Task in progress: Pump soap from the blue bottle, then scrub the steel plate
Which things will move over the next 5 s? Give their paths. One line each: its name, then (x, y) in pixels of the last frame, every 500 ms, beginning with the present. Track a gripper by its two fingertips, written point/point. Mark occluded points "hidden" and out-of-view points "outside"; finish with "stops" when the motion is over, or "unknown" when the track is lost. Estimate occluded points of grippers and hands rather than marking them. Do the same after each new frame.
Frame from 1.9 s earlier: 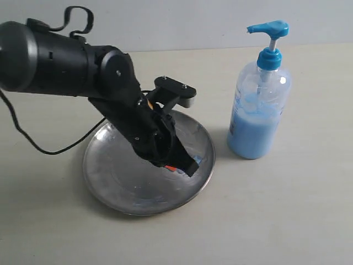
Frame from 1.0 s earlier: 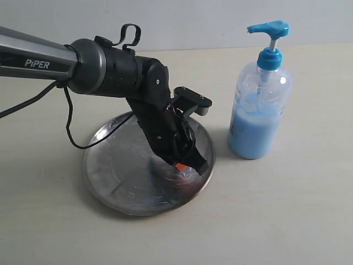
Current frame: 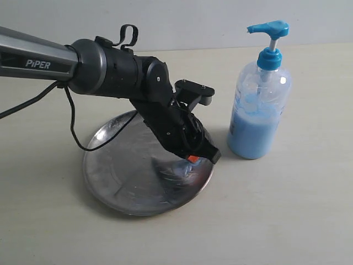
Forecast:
robot's left gripper: (199, 162)/(200, 162) (196, 158)/(196, 158) (180, 165)/(180, 165) (204, 160)/(204, 160) (190, 159)/(191, 159) (184, 175)/(184, 175) (204, 167)/(204, 167) (184, 161)/(184, 161) (181, 172)/(181, 172) (197, 166)/(198, 166) (179, 162)/(179, 162)

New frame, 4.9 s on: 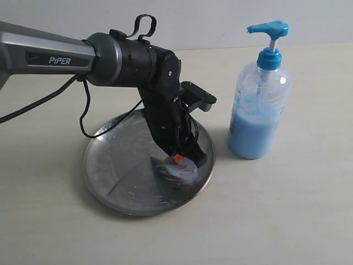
robot's left gripper: (182, 162)/(183, 163) (169, 170)/(170, 171) (201, 172)/(202, 173) (190, 157)/(190, 158) (170, 153)/(171, 153) (170, 155)/(170, 155) (168, 160)/(168, 160) (181, 172)/(182, 172) (194, 176)/(195, 177) (194, 168)/(194, 168) (181, 103)/(181, 103)

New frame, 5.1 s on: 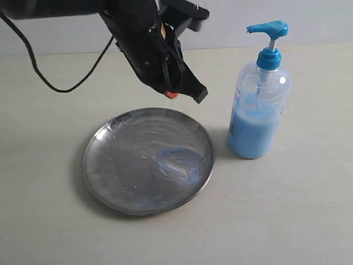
robot's left gripper: (177, 91)/(177, 91) (139, 44)/(140, 44) (51, 15)/(52, 15) outside outside outside outside outside outside outside outside
robot's right gripper: outside (349, 102)/(349, 101) (349, 102)/(349, 101) (349, 100)/(349, 100) (349, 97)/(350, 97) stops

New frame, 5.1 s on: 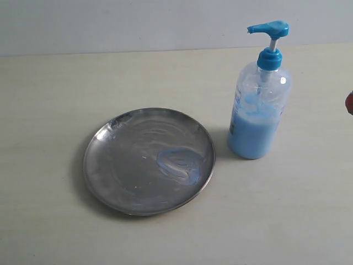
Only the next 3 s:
robot's right gripper: (346, 95)/(347, 95) outside outside stops

